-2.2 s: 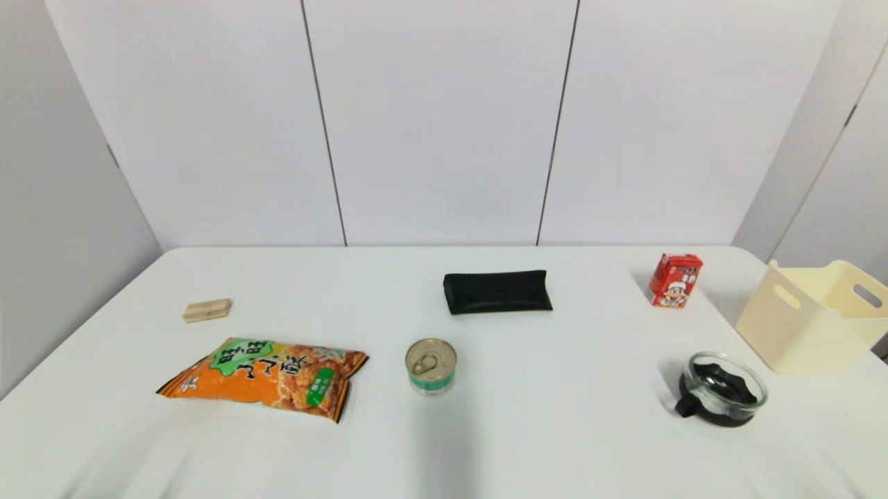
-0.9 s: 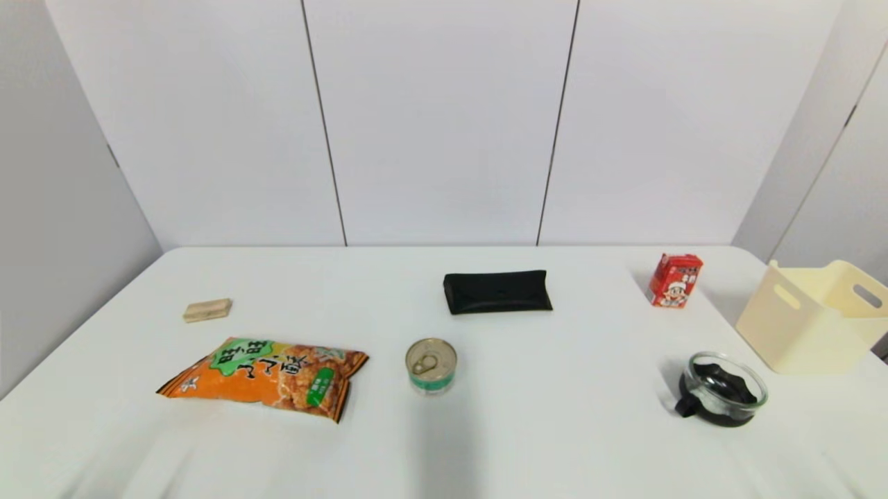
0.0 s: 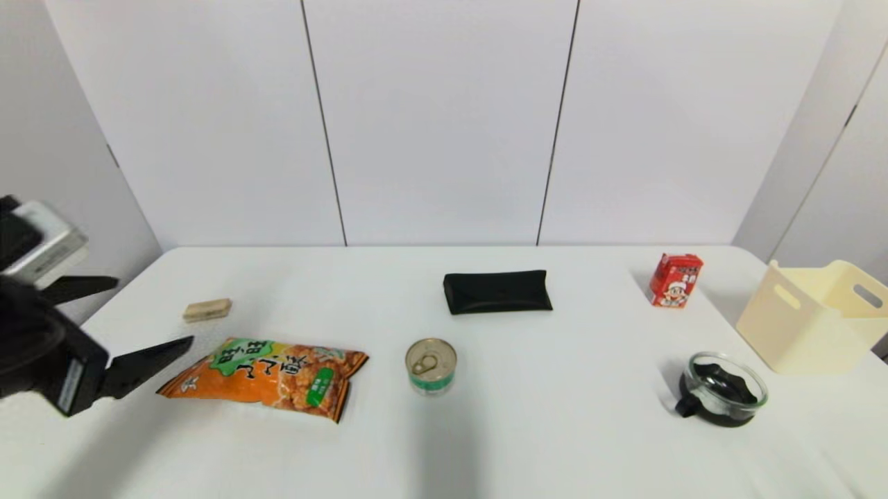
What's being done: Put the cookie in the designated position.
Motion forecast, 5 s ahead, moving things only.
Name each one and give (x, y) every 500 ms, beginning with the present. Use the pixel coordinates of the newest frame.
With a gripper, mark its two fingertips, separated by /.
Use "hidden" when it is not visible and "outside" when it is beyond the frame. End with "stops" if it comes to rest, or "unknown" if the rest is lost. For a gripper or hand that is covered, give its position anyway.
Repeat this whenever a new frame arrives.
orange snack bag: (268, 376) (268, 376) (268, 376) (274, 373) (279, 366) (279, 360) (289, 312) (335, 255) (400, 207) (454, 171) (461, 188)
black robot gripper: (193, 337)/(118, 281) (246, 364)/(244, 284) (244, 378)/(268, 308) (265, 391)/(291, 323) (279, 388)/(294, 334) (285, 377)/(287, 338) (298, 327)/(289, 294) (343, 270)/(328, 243) (407, 222)/(389, 203) (459, 186)/(440, 174) (465, 202)/(447, 190)

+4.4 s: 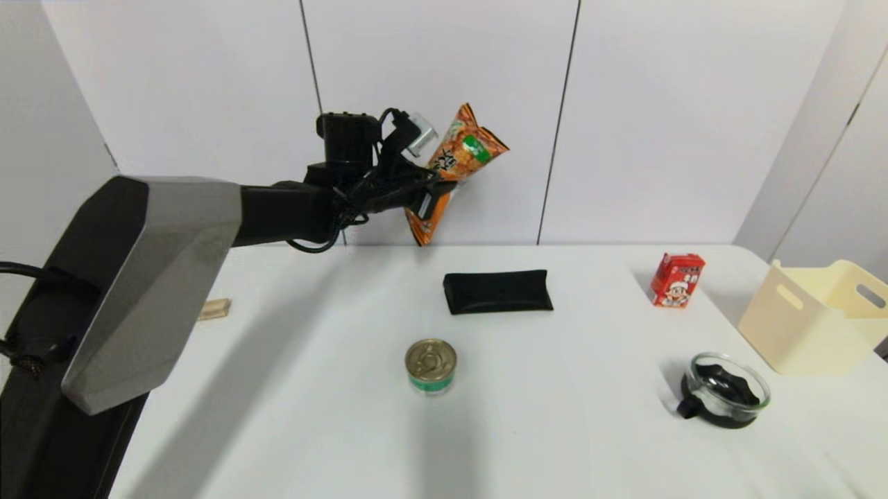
orange snack bag: (452, 168) (459, 185) (466, 202) (489, 231) (498, 244) stops
black robot gripper: (458, 183)/(438, 171) (464, 199)/(445, 187) (471, 215)/(452, 203) (481, 227)/(458, 206) (486, 217)/(454, 186) (422, 227)/(383, 188) (335, 247)/(289, 201) (215, 292)/(141, 247) (98, 410)/(16, 395) outside outside

